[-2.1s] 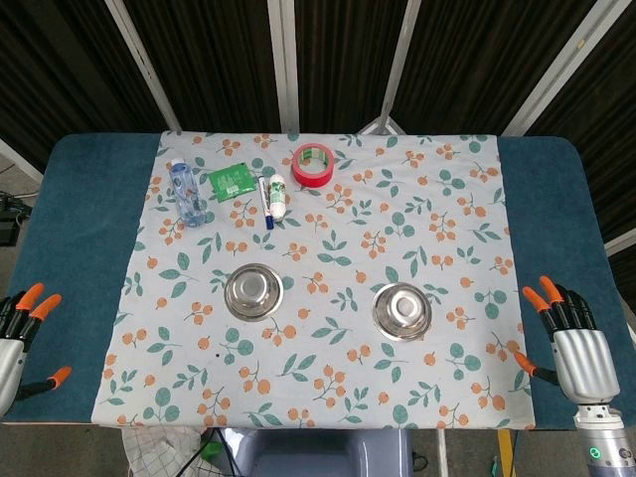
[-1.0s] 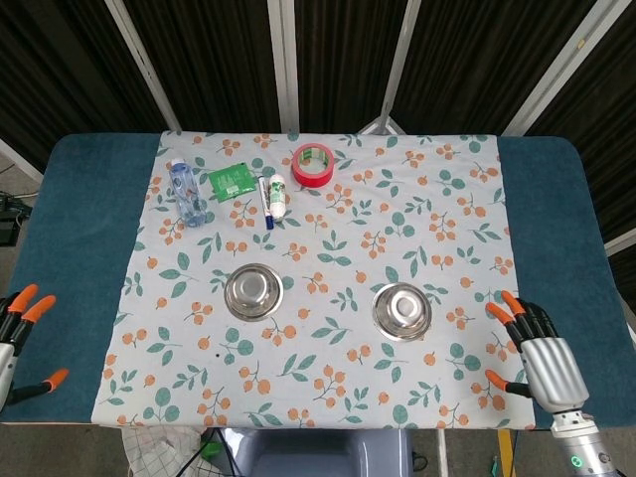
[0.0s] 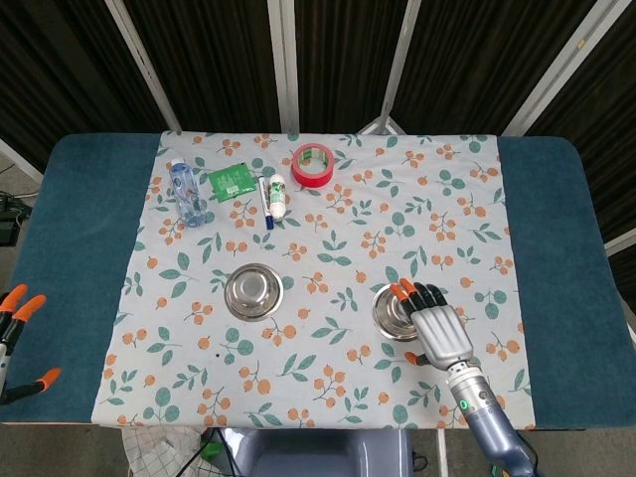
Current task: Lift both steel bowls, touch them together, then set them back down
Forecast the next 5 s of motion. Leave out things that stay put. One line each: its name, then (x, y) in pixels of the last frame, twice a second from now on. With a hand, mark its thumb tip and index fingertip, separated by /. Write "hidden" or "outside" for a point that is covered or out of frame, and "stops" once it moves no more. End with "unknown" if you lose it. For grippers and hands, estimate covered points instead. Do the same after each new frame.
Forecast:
steel bowl: (401, 311) (401, 311) (401, 311) (402, 313) (402, 313) (401, 313) (405, 311) (429, 298) (458, 285) (473, 279) (477, 276)
left robot hand: (60, 370)/(45, 297) (56, 367)/(40, 294) (59, 368)/(43, 295) (57, 367)/(40, 295) (59, 367)/(43, 296) (73, 368)/(62, 296) (107, 361)/(107, 289) (150, 328)/(160, 261) (209, 319)/(228, 260) (242, 323)/(264, 266) (265, 325)/(288, 269)
right robot hand: (405, 355)/(391, 286) (395, 346)/(379, 279) (400, 341)/(386, 276) (396, 340)/(384, 281) (396, 339)/(386, 285) (396, 339)/(387, 288) (403, 338)/(393, 284) (426, 327)/(420, 269) (451, 316)/(448, 255) (466, 309)/(464, 248) (469, 307)/(468, 245)

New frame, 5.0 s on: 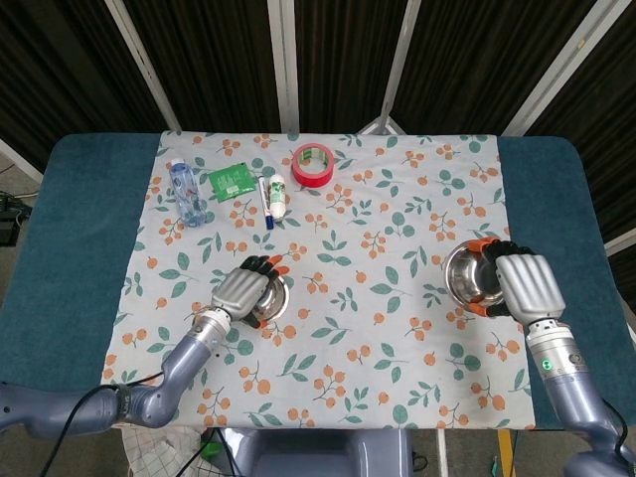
steel bowl: (260, 296) (260, 296) (260, 297) (258, 296) (259, 286) (250, 265) (240, 248) (256, 254) (269, 257) (282, 261) (279, 265)
steel bowl: (477, 276) (487, 274) (490, 274) (491, 272) (486, 266) (434, 263) (376, 279) (347, 252) (330, 257) (309, 272) (315, 268)
left robot hand: (265, 325)/(288, 269) (267, 332)/(288, 279) (262, 329)/(283, 279) (262, 325)/(280, 279) (267, 315)/(279, 267) (259, 290)/(264, 237) (248, 275)/(250, 214) (265, 284)/(267, 223) (279, 288)/(277, 224) (292, 290)/(290, 226) (290, 297)/(287, 232)
right robot hand: (469, 307)/(468, 245) (478, 304)/(478, 243) (481, 304)/(481, 243) (482, 302)/(483, 241) (477, 297)/(479, 236) (427, 292)/(430, 229) (380, 307)/(367, 240) (348, 281)/(341, 217) (328, 282)/(326, 223) (306, 298)/(302, 240) (312, 293)/(308, 236)

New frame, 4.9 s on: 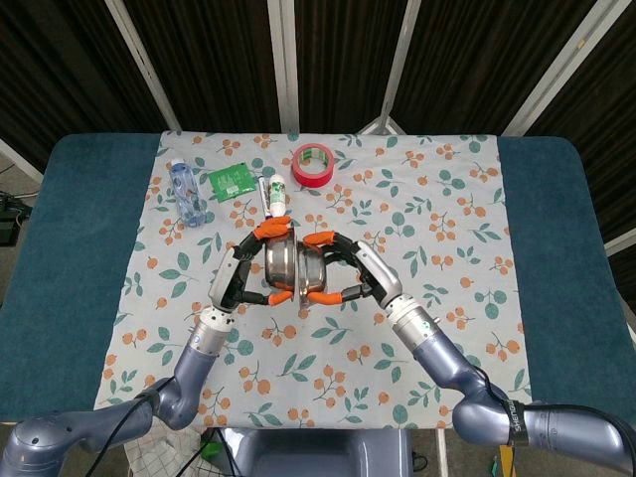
steel bowl: (281, 262) (280, 271) (284, 272) (276, 267) (269, 260) (235, 261) (211, 266) (221, 269) (233, 270) (242, 275) (246, 276)
steel bowl: (311, 270) (319, 267) (318, 271) (329, 267) (340, 265) (372, 249) (371, 257) (394, 248) (404, 257) (400, 273) (397, 278)
left robot hand: (291, 294)/(288, 229) (291, 304)/(288, 238) (294, 306)/(292, 240) (288, 302)/(285, 238) (284, 294)/(279, 233) (246, 290)/(247, 233) (227, 291)/(225, 240) (237, 291)/(236, 243) (248, 292)/(248, 245) (258, 297)/(258, 245) (258, 295)/(259, 232)
right robot hand: (308, 295)/(304, 238) (315, 292)/(312, 235) (315, 296)/(311, 239) (327, 292)/(322, 234) (338, 292)/(333, 233) (370, 280)/(359, 225) (372, 286)/(354, 236) (394, 276)/(375, 229) (404, 284)/(386, 237) (399, 298)/(379, 248) (393, 294)/(374, 233)

